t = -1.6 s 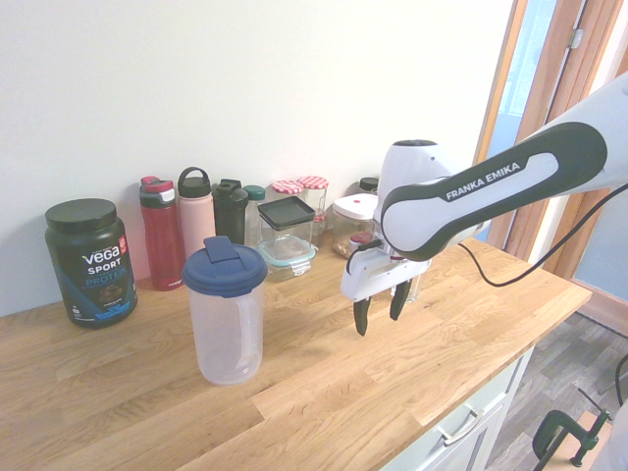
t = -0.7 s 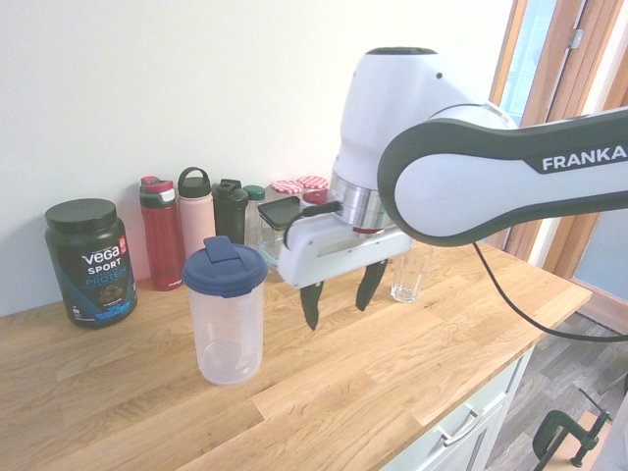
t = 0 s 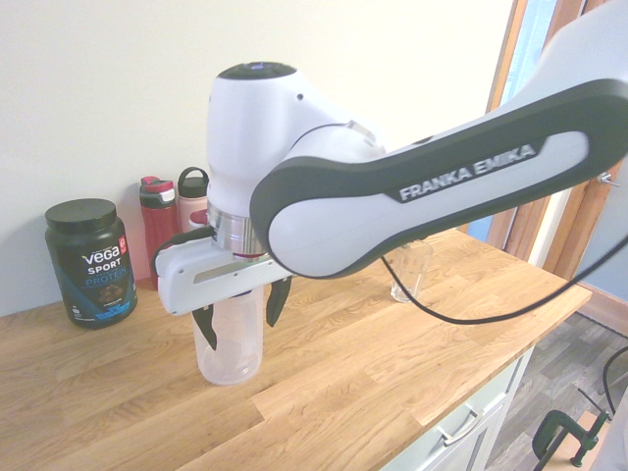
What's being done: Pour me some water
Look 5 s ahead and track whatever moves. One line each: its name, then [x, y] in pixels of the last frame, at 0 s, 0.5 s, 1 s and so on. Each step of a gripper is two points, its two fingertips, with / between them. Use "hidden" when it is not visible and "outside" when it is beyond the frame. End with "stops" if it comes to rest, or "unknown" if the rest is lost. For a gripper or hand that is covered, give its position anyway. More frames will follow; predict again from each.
clear pitcher with blue lid: [228, 309] [228, 309] [228, 308] [228, 305] [228, 301] [326, 272] [412, 255] [475, 255] [466, 239] [466, 234] [465, 228]
robot gripper: [214, 349]/[271, 326] [218, 344]/[265, 327] [224, 338]/[261, 326] [231, 330]/[257, 321] [237, 323]/[254, 317] [348, 283]/[360, 278] [444, 258]/[450, 253] [512, 253]/[510, 248] [498, 230]/[496, 225] [494, 221]/[491, 216] [491, 211]/[487, 207]

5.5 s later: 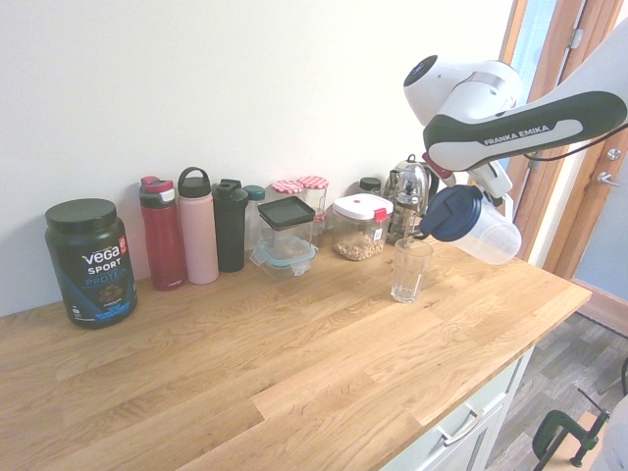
clear pitcher with blue lid: [472, 224] [473, 214] [471, 215] [466, 221] [440, 232] [396, 246] [352, 261] [256, 279] [229, 291] [221, 296] [232, 303]
robot gripper: [498, 205]/[493, 202] [504, 201]/[500, 197] [499, 208]/[498, 204] [488, 221]/[492, 218] [460, 238]/[468, 234] [418, 258]/[427, 254] [375, 278]/[387, 273] [275, 298]/[289, 293] [244, 310]/[257, 304] [242, 316]/[255, 310] [253, 323]/[266, 316]

